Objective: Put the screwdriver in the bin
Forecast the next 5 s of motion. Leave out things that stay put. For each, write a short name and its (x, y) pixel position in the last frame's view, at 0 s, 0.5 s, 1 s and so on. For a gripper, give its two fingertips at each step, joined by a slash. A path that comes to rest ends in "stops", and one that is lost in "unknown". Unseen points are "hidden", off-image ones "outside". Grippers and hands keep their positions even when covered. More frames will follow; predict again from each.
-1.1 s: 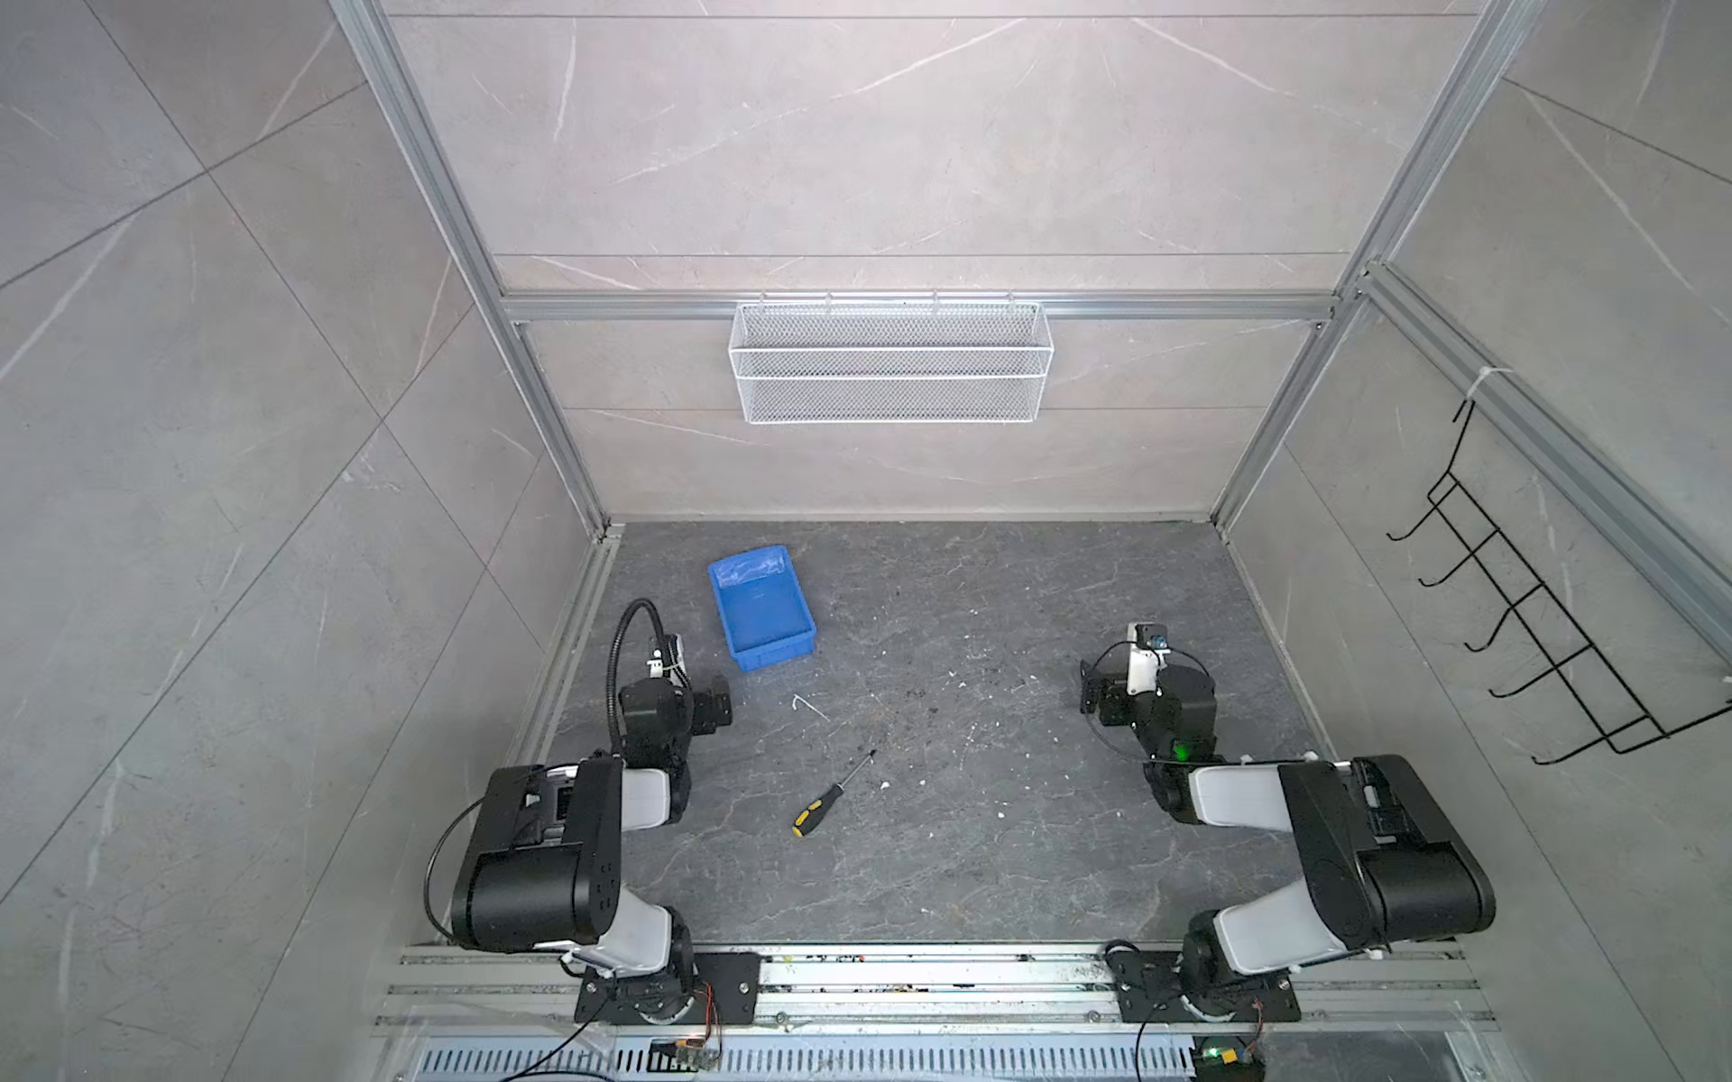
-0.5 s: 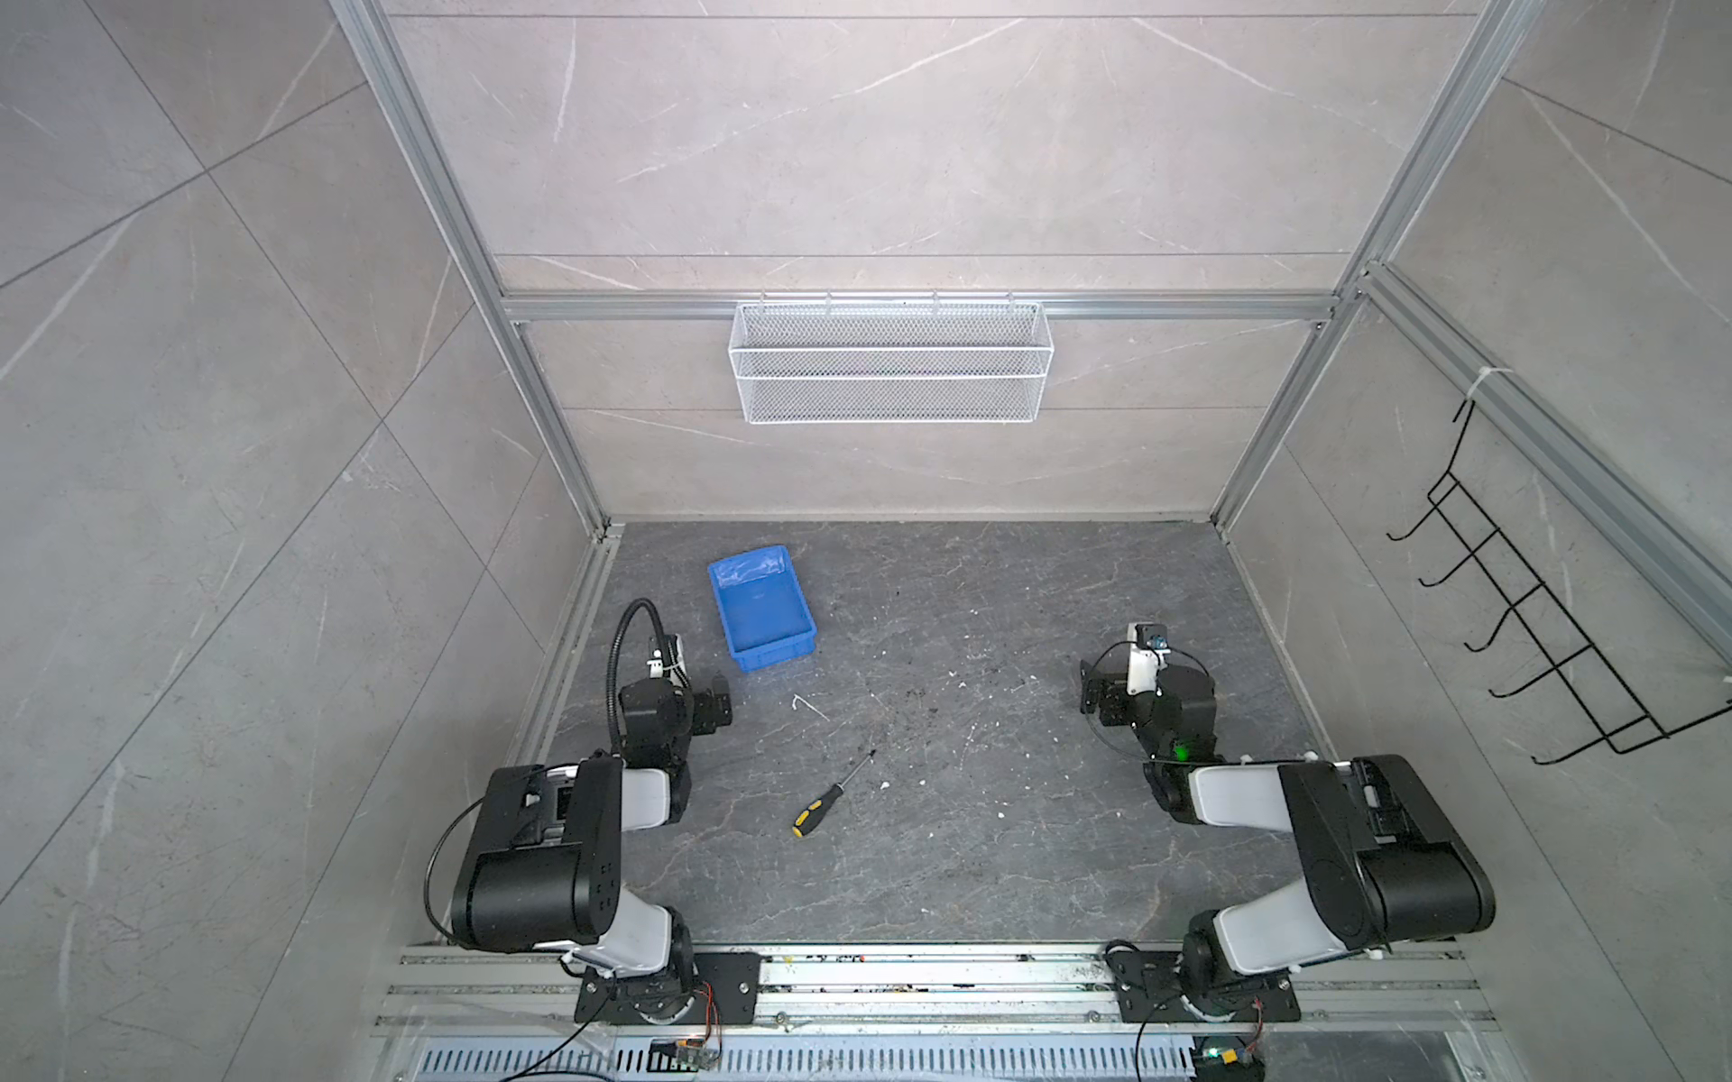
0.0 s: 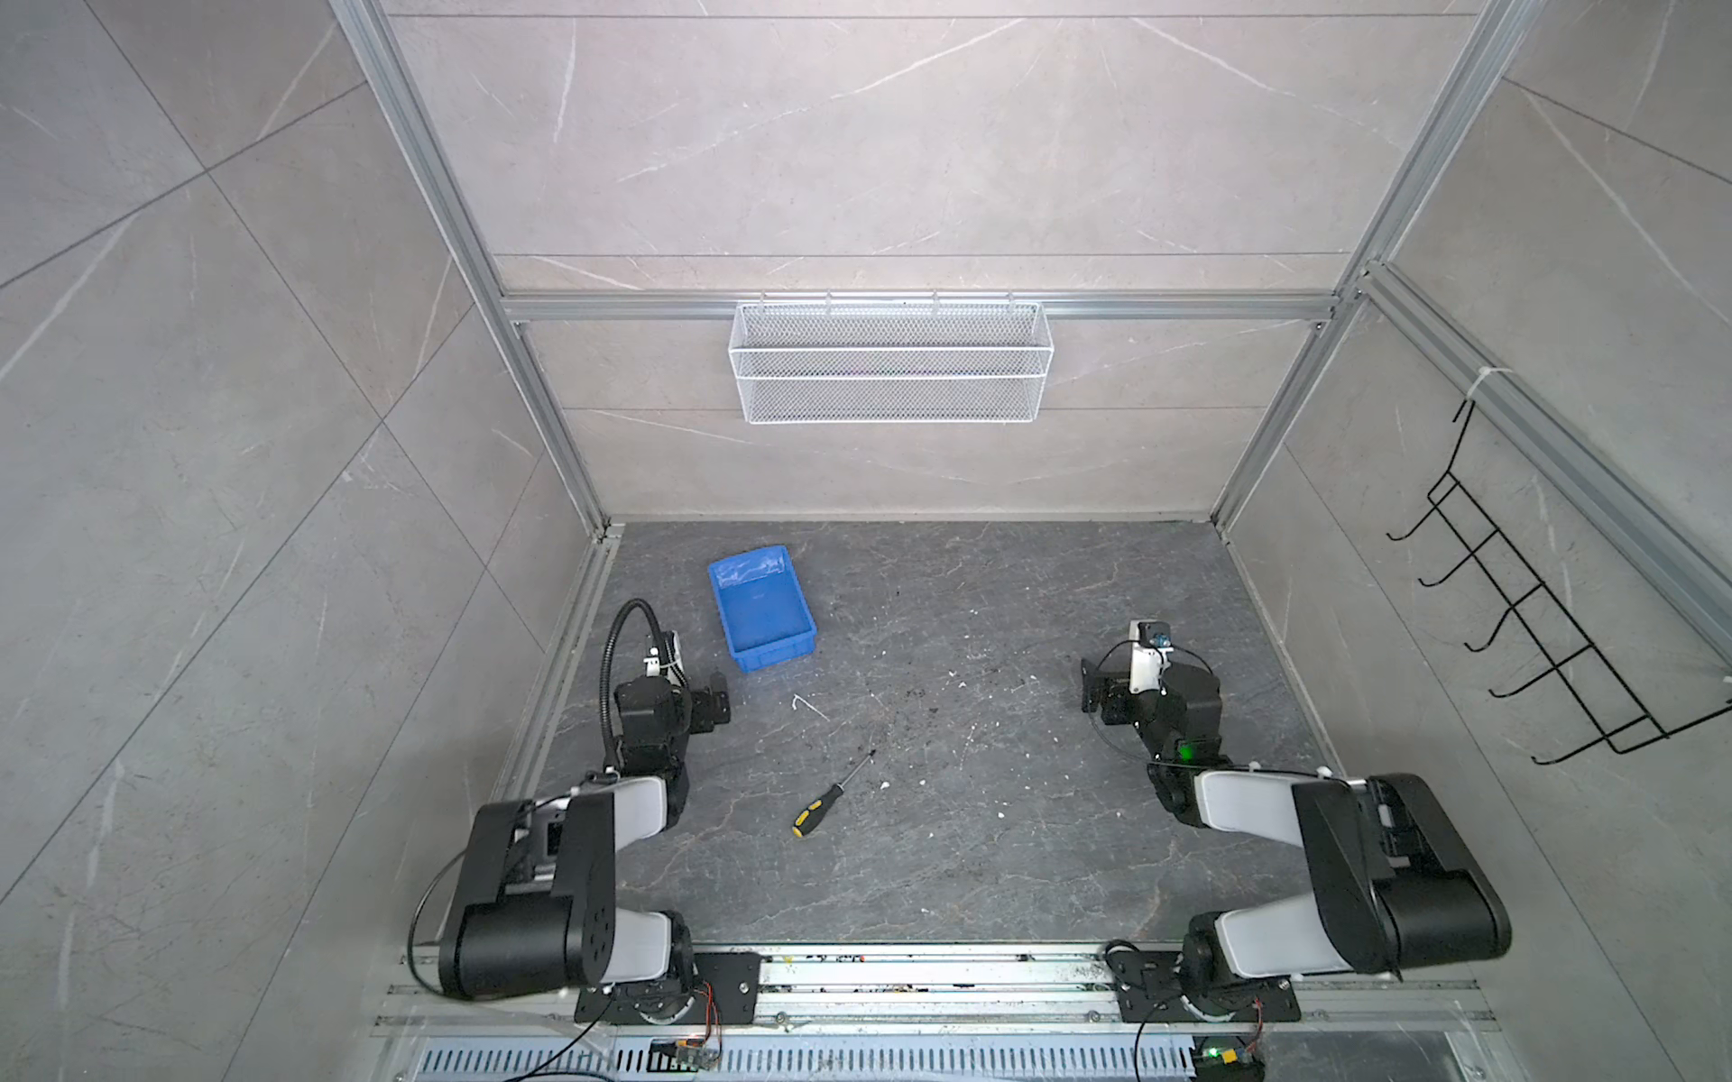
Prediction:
black and yellow screwdriver: (828, 798) (828, 798) (828, 798) hidden hidden hidden hidden hidden hidden (763, 609) (763, 619)
left gripper: (671, 690)/(679, 690) (725, 690)/(760, 698) (787, 792)/(820, 811) (790, 801)/(817, 833) (796, 803)/(815, 825) (805, 801)/(816, 814) (808, 779)/(819, 789) (804, 713)/(817, 720) (770, 631)/(783, 630) stops
right gripper: (1082, 657)/(1188, 660) (1069, 652)/(1166, 636) (1004, 741)/(1066, 668) (996, 817)/(1039, 725) (999, 839)/(1026, 744) (995, 829)/(1028, 735) (986, 805)/(1024, 714) (961, 759)/(986, 674) (921, 719)/(952, 641) (885, 701)/(923, 628) (877, 711)/(909, 638)

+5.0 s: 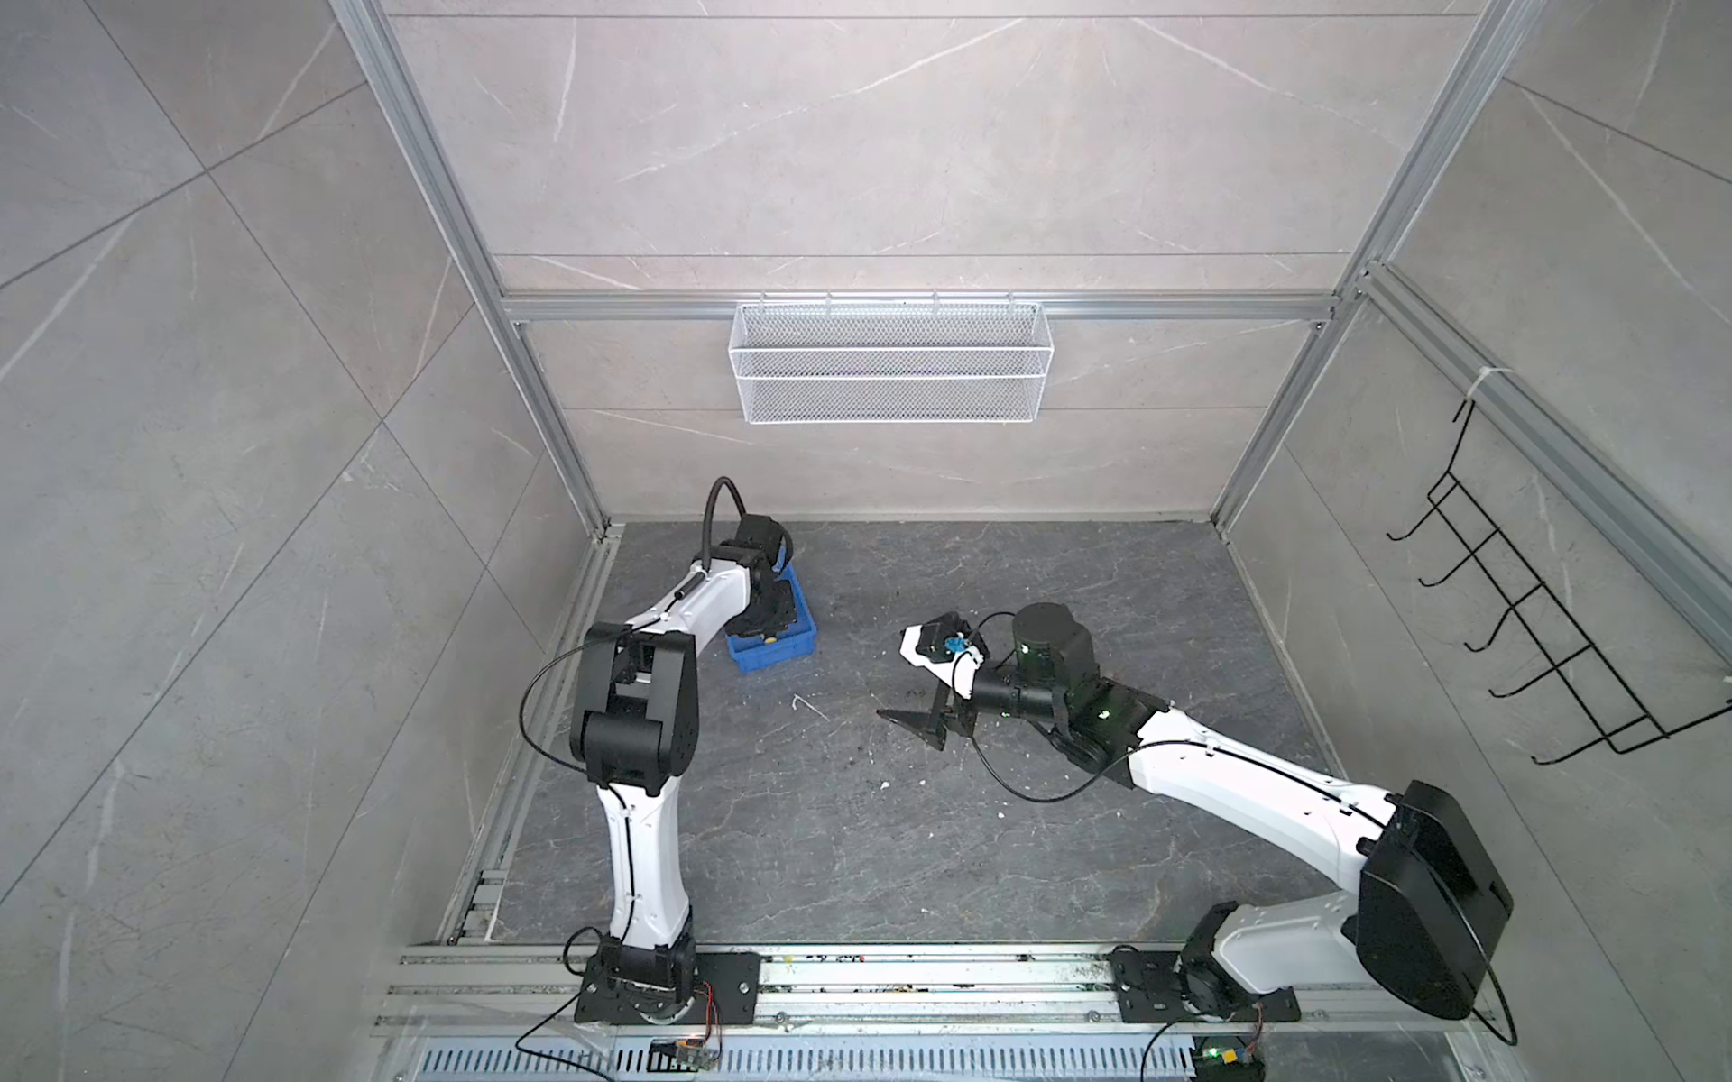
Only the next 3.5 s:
left gripper: (761, 633)/(777, 625) (752, 638)/(785, 622) (746, 619)/(783, 605) (726, 601)/(760, 594) (705, 671)/(733, 671) (695, 696)/(710, 696) (685, 705)/(694, 705) (670, 689)/(678, 689)
right gripper: (877, 711)/(909, 638) (877, 717)/(909, 641) (881, 713)/(916, 639) (918, 694)/(967, 630) (1016, 650)/(1098, 615) (1068, 657)/(1163, 651) (1084, 675)/(1184, 682) (1085, 661)/(1188, 667)

